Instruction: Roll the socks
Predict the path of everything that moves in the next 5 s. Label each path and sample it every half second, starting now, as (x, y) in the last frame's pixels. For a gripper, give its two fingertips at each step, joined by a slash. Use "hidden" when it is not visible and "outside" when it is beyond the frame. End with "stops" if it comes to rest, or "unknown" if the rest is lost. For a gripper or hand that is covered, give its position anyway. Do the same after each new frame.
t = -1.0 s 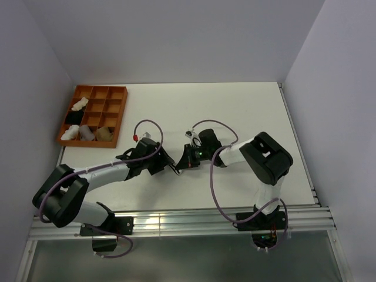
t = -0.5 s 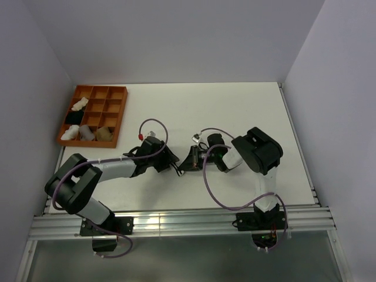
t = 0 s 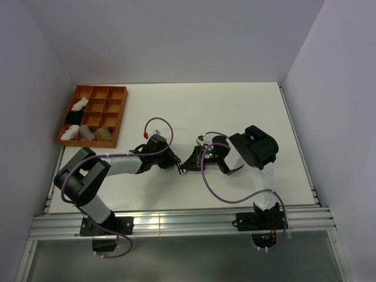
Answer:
white sock with black stripes: (180, 168) (177, 166) (155, 146) (114, 110) (100, 113) (91, 116) (92, 118) stops
robot's left gripper: (177, 162)/(180, 160) (178, 161)/(178, 160) (158, 139)/(159, 139) (107, 102)/(107, 102) (84, 105)/(85, 104) (86, 111)/(86, 111) (91, 119)/(91, 119) (91, 120)/(93, 118) (87, 122)/(95, 115) (69, 110)/(84, 96) (46, 117)/(69, 103)
robot's right gripper: (181, 167)/(181, 167) (183, 161)/(188, 164) (202, 152)/(212, 152) (212, 145)/(228, 144) (212, 147)/(228, 146) (211, 149)/(227, 148) (211, 148)/(226, 146) (211, 148)/(226, 146) (211, 149)/(226, 146) (224, 134)/(242, 133) (249, 131)/(270, 134)

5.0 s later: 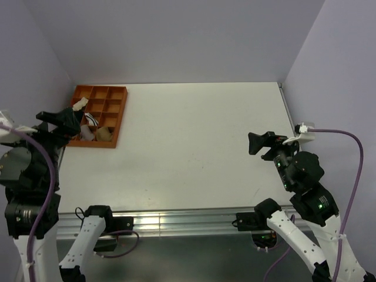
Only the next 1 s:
robot's left gripper: (46, 121)/(69, 106) (45, 158)/(66, 142) (54, 162)/(72, 145)
robot's right gripper: (250, 132)/(271, 134) (267, 134)/(289, 140) (266, 136)/(288, 141)

